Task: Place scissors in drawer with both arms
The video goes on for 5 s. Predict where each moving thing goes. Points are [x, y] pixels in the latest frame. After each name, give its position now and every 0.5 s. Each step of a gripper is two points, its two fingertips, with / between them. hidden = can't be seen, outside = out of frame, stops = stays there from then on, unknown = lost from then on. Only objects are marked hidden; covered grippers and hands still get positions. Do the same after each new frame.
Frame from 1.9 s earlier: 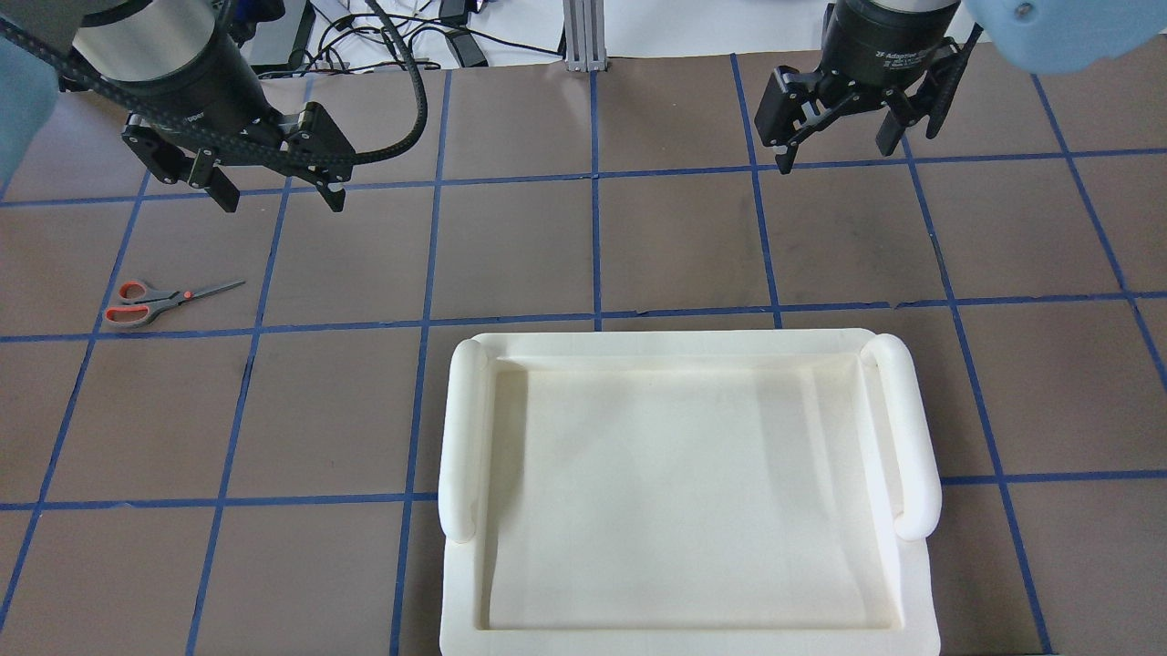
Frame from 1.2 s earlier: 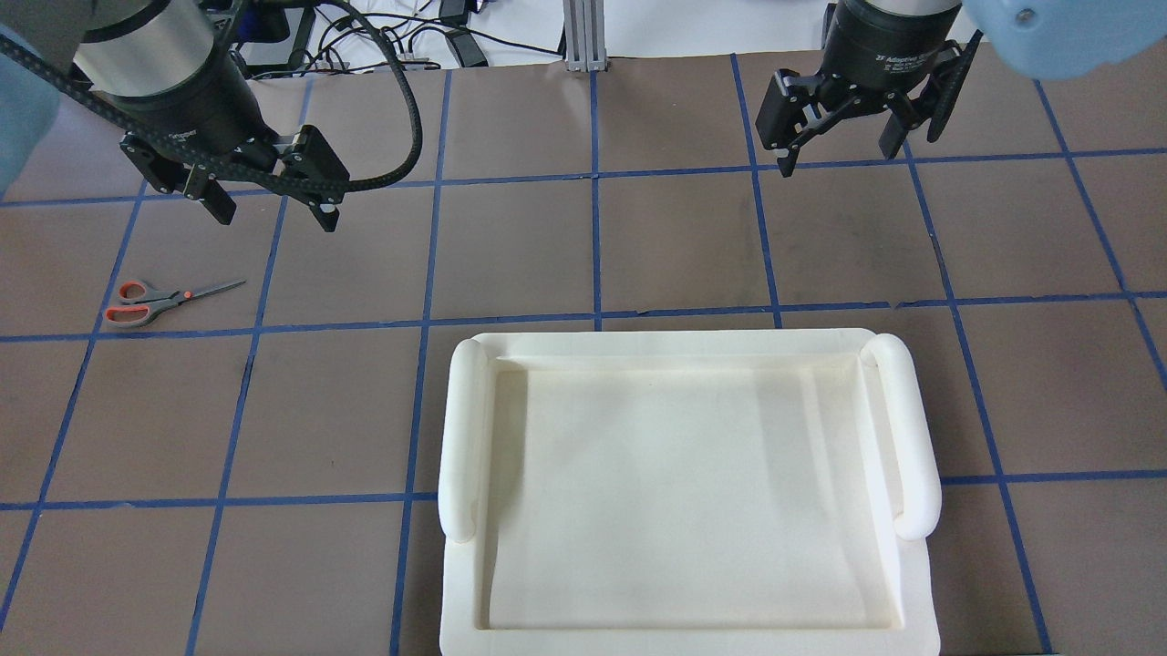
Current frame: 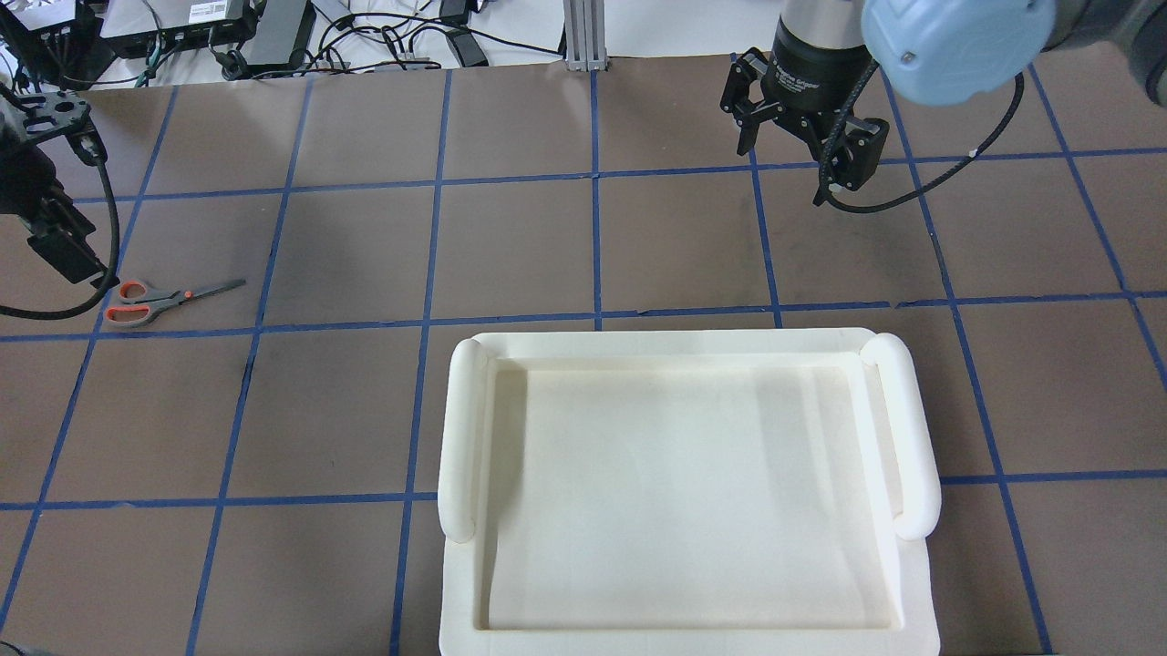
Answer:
orange-handled scissors: [164, 301] [164, 301] [164, 301] [164, 301] [164, 301] [164, 301] [164, 301] [163, 301] [160, 302] [157, 298] [150, 281]
robot's left gripper: [93, 239]/[115, 287] [107, 245]/[102, 299] [142, 254]/[129, 307] [152, 259]/[140, 312] [157, 267]/[146, 315] [160, 281]/[150, 328] [166, 283]/[157, 329] [170, 286]/[162, 324] [171, 296]/[167, 315] [168, 292]/[164, 311] [163, 275]/[159, 295]
robot's right gripper: [748, 153]/[818, 199] [688, 189]/[732, 243] [656, 223]/[682, 278] [649, 254]/[663, 309] [650, 286]/[657, 336] [654, 306]/[661, 353] [651, 315]/[657, 361] [646, 323]/[652, 367] [646, 334]/[651, 377] [644, 333]/[651, 377] [636, 302]/[647, 349]

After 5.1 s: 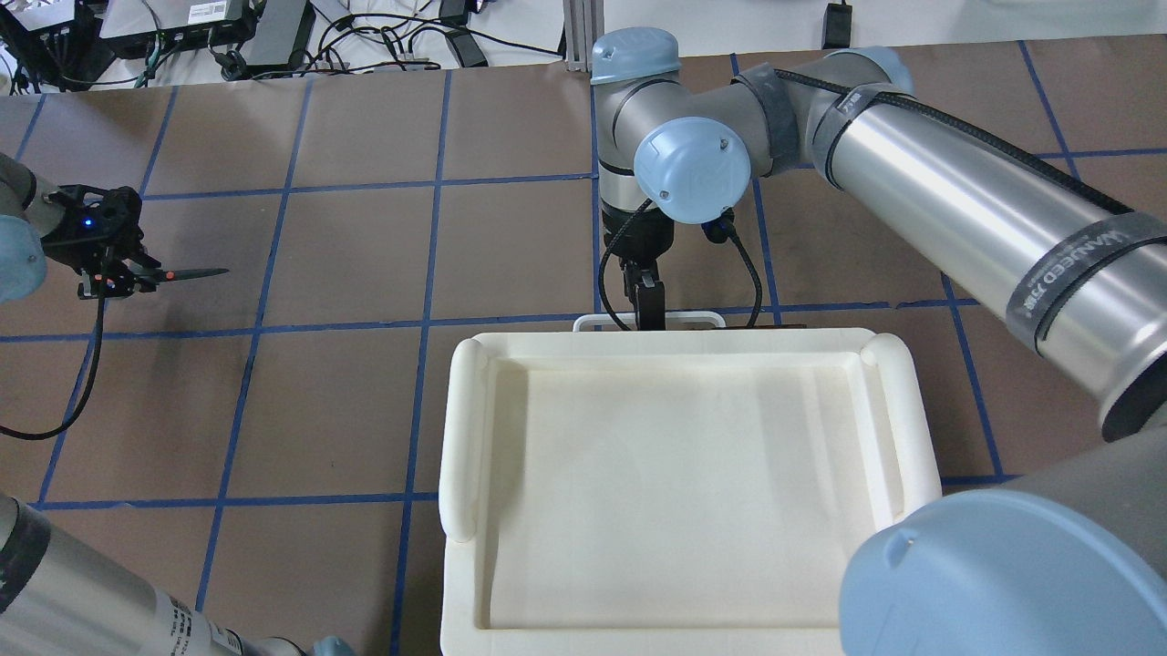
orange-handled scissors: [148, 277] [145, 244] [152, 215] [203, 200] [237, 201] [244, 203] [243, 202] [244, 202] [244, 202] [244, 202] [275, 208]
wooden drawer with white handle: [655, 403] [653, 392] [654, 381] [653, 365] [654, 350] [654, 338] [653, 327] [655, 318] [656, 313] stops
robot's left gripper: [160, 270]/[157, 290] [158, 239]/[152, 260] [163, 205]/[155, 228] [218, 191]/[211, 215] [249, 196]/[243, 221] [250, 196]/[243, 221] [250, 196]/[244, 221] [250, 196]/[244, 221] [250, 196]/[244, 221] [250, 196]/[244, 221] [286, 199]/[279, 224]
robot's right gripper: [636, 296]/[648, 344] [635, 275]/[650, 323] [632, 261]/[651, 309] [629, 247]/[651, 295] [627, 232]/[651, 279] [633, 220]/[659, 267] [629, 205]/[654, 252] [635, 199]/[661, 246] [641, 193]/[666, 239] [640, 184]/[665, 230] [643, 168]/[670, 217]

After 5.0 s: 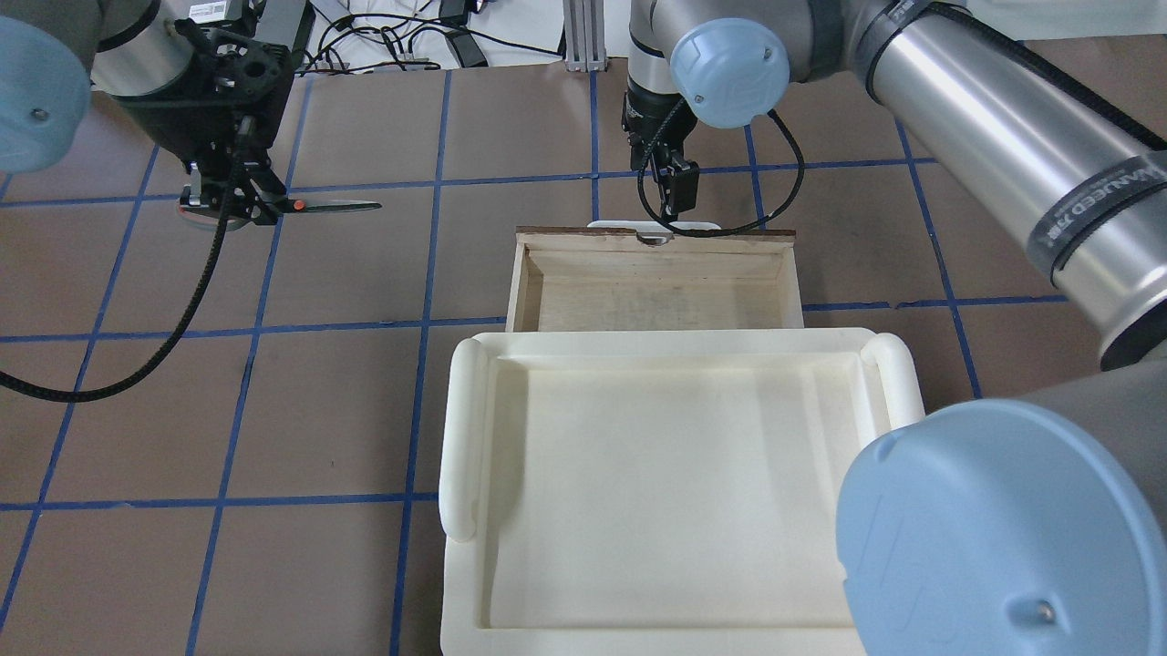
orange-handled scissors: [272, 208] [359, 218] [446, 234] [525, 243] [574, 262] [592, 281] [598, 297] [603, 310] [609, 322] [613, 329] [616, 336]
robot's left gripper: [283, 199]/[276, 224] [364, 209]/[359, 234] [452, 229]/[451, 255] [531, 236]/[532, 261] [582, 254]/[585, 279] [592, 277]/[595, 301] [597, 293]/[599, 317] [604, 305]/[606, 329] [607, 318]/[609, 341] [614, 327]/[616, 350] [616, 330]/[618, 353]
robot's right gripper: [643, 168]/[670, 218] [692, 139]/[742, 185] [755, 124]/[838, 148] [769, 135]/[863, 133] [809, 129]/[906, 121] [816, 131]/[914, 123] [817, 138]/[914, 129] [801, 138]/[896, 128] [797, 151]/[892, 142] [796, 157]/[890, 148] [795, 162]/[889, 153]

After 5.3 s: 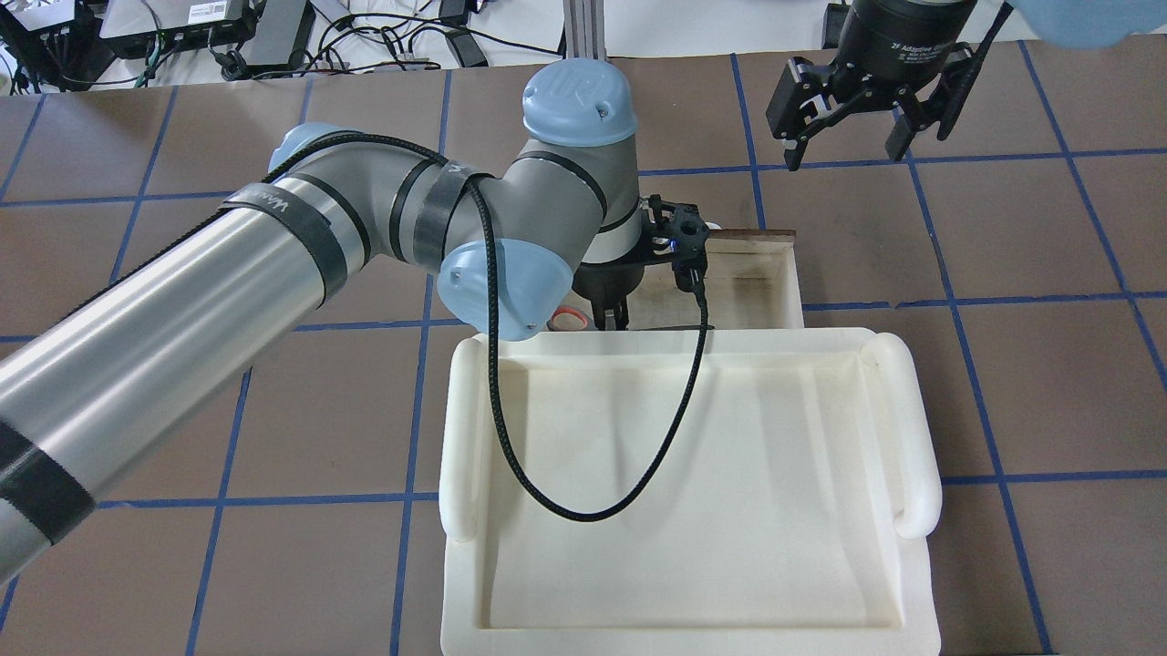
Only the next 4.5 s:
robot's left gripper: [616, 330]/[618, 354] [614, 317]/[618, 365] [607, 292]/[612, 349] [503, 222]/[525, 280] [338, 184]/[393, 227] [251, 194]/[341, 212] [253, 209]/[347, 209] stops

